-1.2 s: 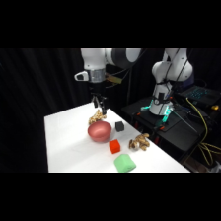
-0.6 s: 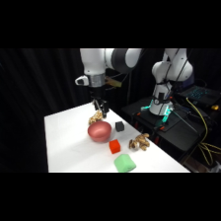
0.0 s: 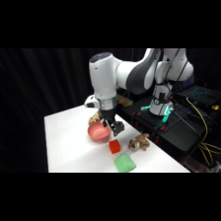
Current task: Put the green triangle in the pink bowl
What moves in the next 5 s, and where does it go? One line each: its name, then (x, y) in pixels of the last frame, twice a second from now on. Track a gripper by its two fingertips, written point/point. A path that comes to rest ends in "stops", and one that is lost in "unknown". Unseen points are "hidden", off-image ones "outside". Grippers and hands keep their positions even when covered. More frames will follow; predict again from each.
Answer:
green triangular block: (125, 163) (125, 163) (125, 163) (125, 163) (125, 163) (125, 163) (125, 163) (125, 163) (125, 163) (123, 164) (112, 153)
robot gripper: (105, 127)/(115, 136) (118, 140)/(132, 150) (124, 149)/(140, 159) (121, 156)/(137, 166) (118, 158)/(133, 168) (119, 157)/(132, 168) (119, 157)/(133, 167) (120, 156)/(133, 167) (121, 159)/(131, 167) (122, 160)/(128, 166) (111, 149)/(117, 155)

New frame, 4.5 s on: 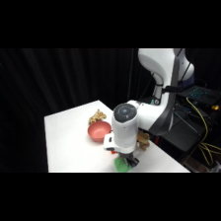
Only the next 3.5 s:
green triangular block: (123, 164) (112, 152) (100, 139) (88, 127) (93, 125) (98, 122) (99, 125) (100, 128)
robot gripper: (122, 160)/(128, 166) (110, 148)/(116, 154) (99, 136)/(104, 142) (87, 124)/(92, 131) (92, 122)/(96, 128) (98, 120)/(101, 125) (98, 118)/(101, 126) (98, 116)/(100, 127)

